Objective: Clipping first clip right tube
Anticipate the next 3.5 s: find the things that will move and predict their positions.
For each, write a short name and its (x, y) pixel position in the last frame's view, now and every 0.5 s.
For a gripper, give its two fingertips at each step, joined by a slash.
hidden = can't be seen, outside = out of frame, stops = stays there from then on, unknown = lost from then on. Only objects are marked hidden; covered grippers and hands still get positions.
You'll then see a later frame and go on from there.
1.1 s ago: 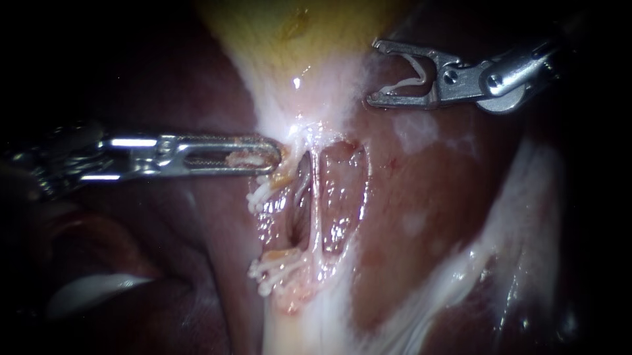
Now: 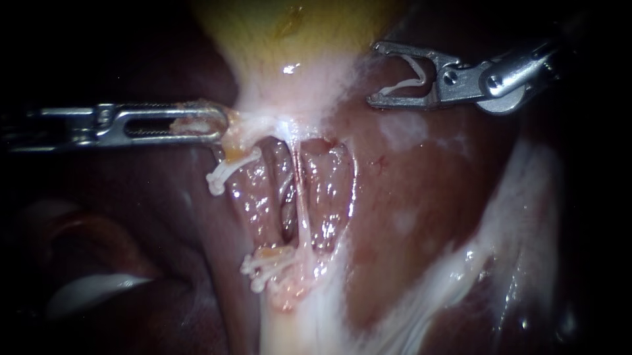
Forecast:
white surgical clip: (406, 72) (404, 86) (385, 121) (355, 164) (328, 196) (310, 214) (300, 227) (298, 236)
right gripper: (375, 46)/(368, 101) (375, 61)/(365, 114) (356, 98)/(346, 151) (324, 142)/(316, 194) (299, 177)/(292, 225) (280, 197)/(273, 241) (267, 214)/(265, 256) (263, 226)/(266, 265)

